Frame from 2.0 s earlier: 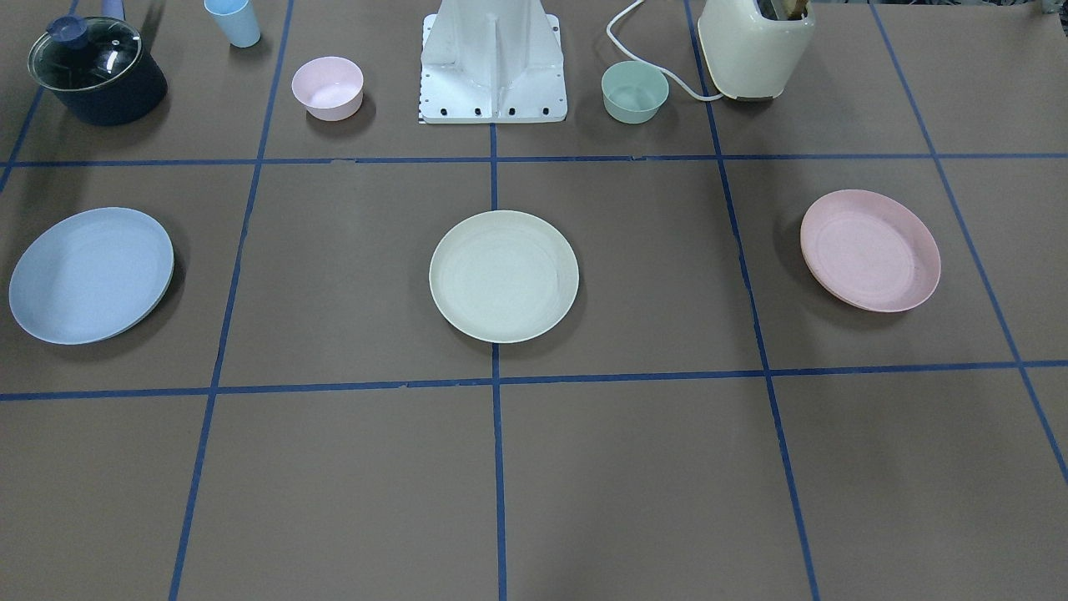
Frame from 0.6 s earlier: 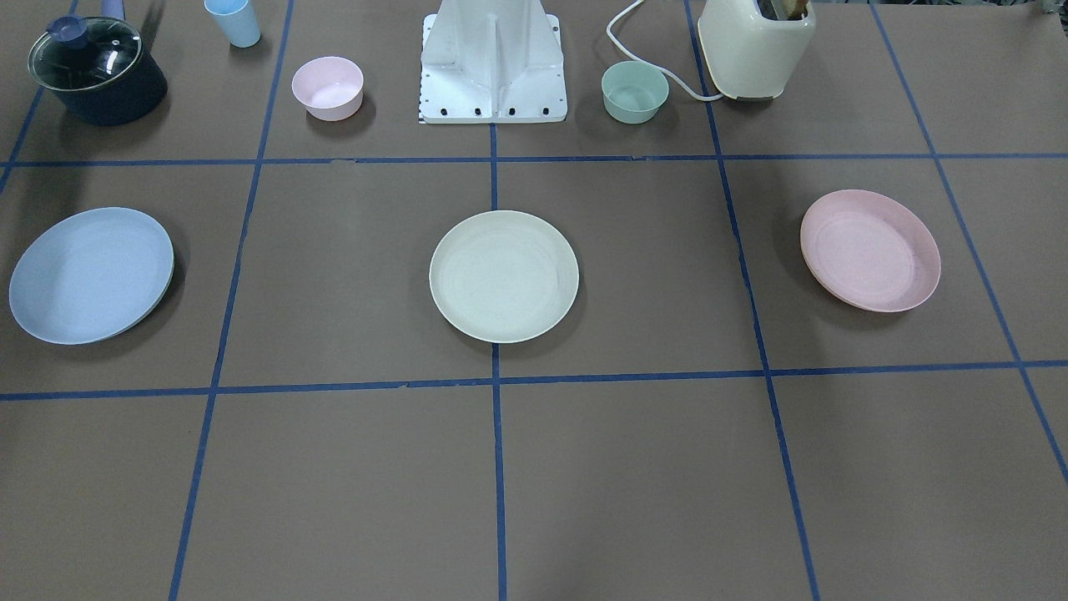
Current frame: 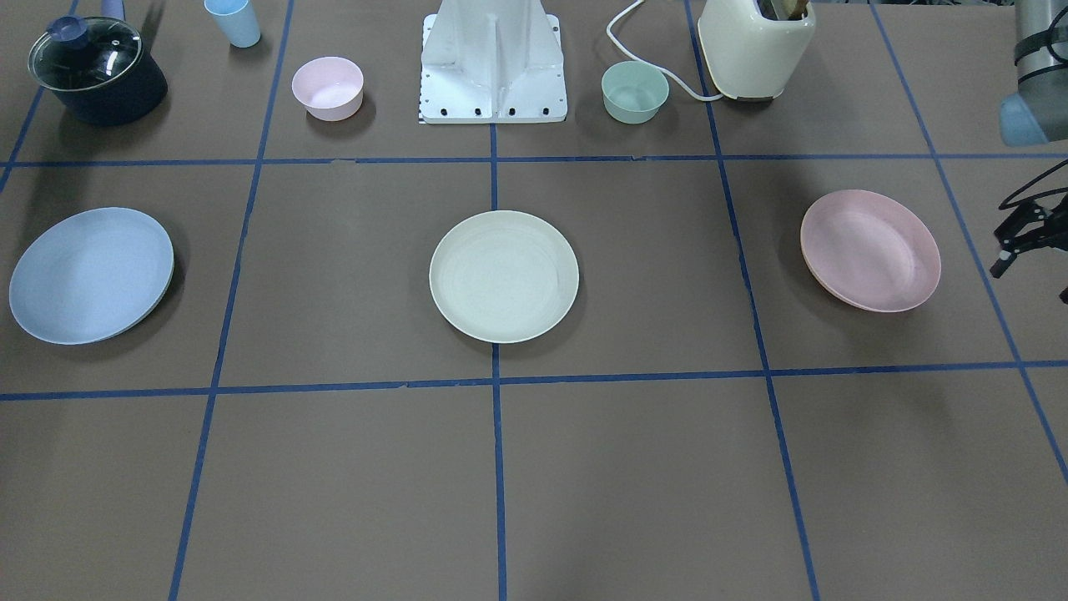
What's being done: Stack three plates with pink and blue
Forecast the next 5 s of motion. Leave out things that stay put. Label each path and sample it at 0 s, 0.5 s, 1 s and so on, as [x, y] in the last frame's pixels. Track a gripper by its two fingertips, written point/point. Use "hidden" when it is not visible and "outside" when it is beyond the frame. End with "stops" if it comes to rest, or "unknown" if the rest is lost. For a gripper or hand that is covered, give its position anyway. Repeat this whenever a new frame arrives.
pink plate: [869, 250] [869, 250] [866, 248] [851, 238] [837, 228] [783, 228] [670, 242] [556, 257] [501, 265] stops
robot's left gripper: [1061, 300]/[996, 276] [993, 278]/[944, 260] [946, 270]/[911, 255] [913, 265]/[894, 256] [909, 252]/[907, 251] [878, 238]/[874, 236] [699, 254]/[696, 253] [584, 279]/[581, 278] [571, 273]/[568, 272] [576, 273]/[568, 271] [595, 275]/[552, 263]

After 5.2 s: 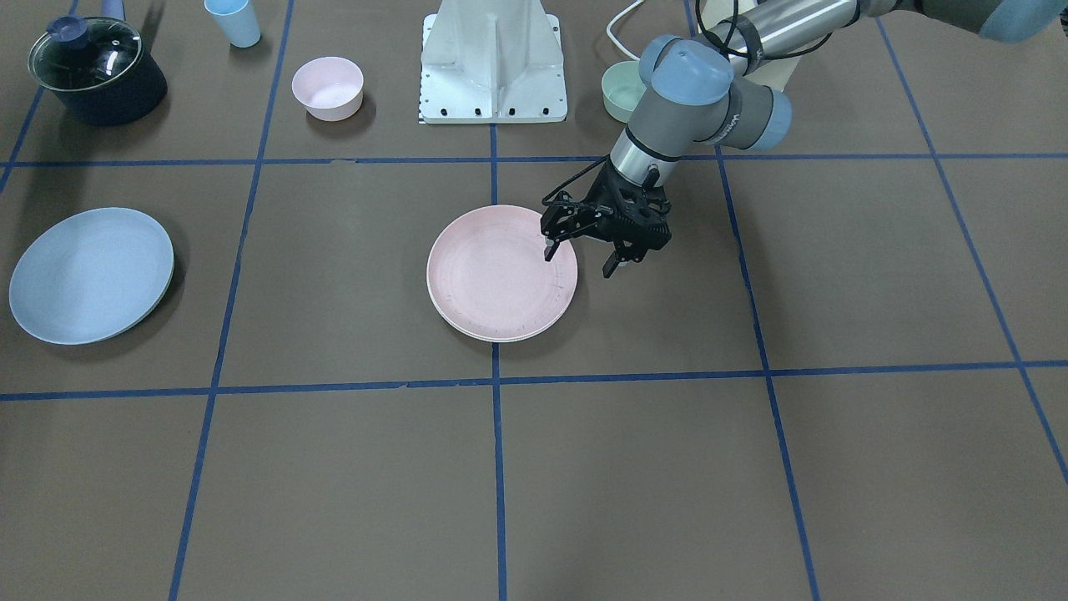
light blue plate: [92, 275] [92, 275] [92, 275] [92, 274] [94, 266] [97, 258] [112, 253] [166, 258] [220, 262] [289, 262] [383, 254]
robot's left gripper: [604, 273]/[550, 257] [659, 255]/[604, 231] [695, 243]/[638, 216] [694, 242]/[637, 215] [695, 242]/[637, 215] [695, 242]/[638, 215] [695, 242]/[638, 215] [696, 242]/[639, 216] [699, 243]/[642, 217] [771, 261]/[708, 233] [932, 282]/[853, 254]
robot's right gripper: outside outside [21, 269]/outside [40, 273]/outside [58, 273]/[29, 281] [46, 281]/[42, 282] [54, 289]/[51, 289] [67, 279]/[65, 280] [113, 277]/[111, 278] [213, 283]/[211, 284] [348, 261]/[346, 261]

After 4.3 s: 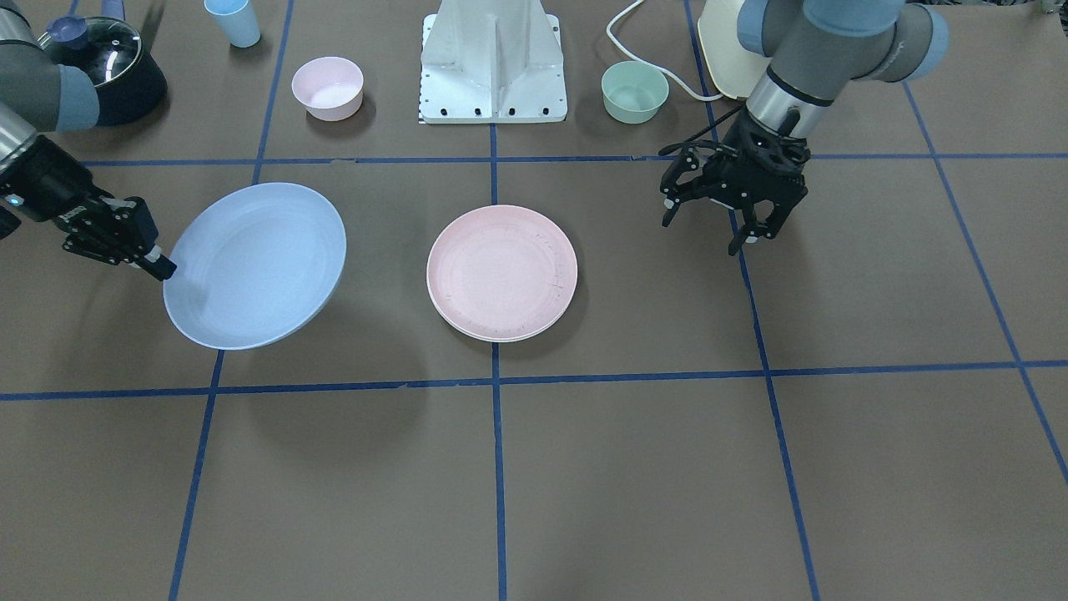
light blue plate: [255, 265] [349, 257] [443, 249] [499, 248] [500, 259] [501, 269] stops
robot's left gripper: [726, 251]/[666, 224] [882, 278]/[808, 250] [954, 281]/[874, 253] [951, 278]/[872, 249] [951, 275]/[873, 246] [960, 271]/[883, 245] [1058, 255]/[978, 247] outside outside outside outside
robot's right gripper: [172, 280]/[170, 281] [299, 274]/[297, 275] [410, 242]/[407, 242] [439, 240]/[436, 240] [436, 255]/[430, 255] [434, 268]/[390, 267] [358, 295]/[290, 296] [184, 322]/[101, 331] outside outside outside

